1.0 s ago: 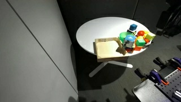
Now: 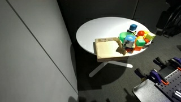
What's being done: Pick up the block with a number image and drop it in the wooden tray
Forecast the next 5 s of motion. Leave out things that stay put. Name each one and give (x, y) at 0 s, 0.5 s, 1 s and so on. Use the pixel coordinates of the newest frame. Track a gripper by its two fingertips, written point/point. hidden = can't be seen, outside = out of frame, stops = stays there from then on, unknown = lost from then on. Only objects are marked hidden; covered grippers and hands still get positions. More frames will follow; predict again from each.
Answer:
gripper: (171, 26)/(160, 34) (171, 26)/(159, 34) (168, 24)/(156, 32) (160, 22)/(149, 28) (151, 20)/(142, 25) (146, 21)/(139, 25) (146, 21)/(139, 26) (144, 22)/(137, 26) (139, 24)/(132, 28) (138, 26)/(132, 31) (138, 30)/(133, 34)

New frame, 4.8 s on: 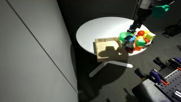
blue and grey picture block: (129, 41) (129, 41) (129, 41) (129, 41) (129, 41) (129, 41) (129, 41) (128, 39) (124, 36) (119, 39) (109, 42)
gripper: (139, 28)/(133, 33) (138, 31)/(133, 36) (137, 33)/(133, 38) (137, 33)/(132, 39) (135, 35)/(130, 40) (135, 36)/(130, 42) (133, 37)/(131, 41) (131, 37)/(131, 37) (127, 33)/(127, 34) (125, 32)/(122, 34) (127, 29)/(121, 34)

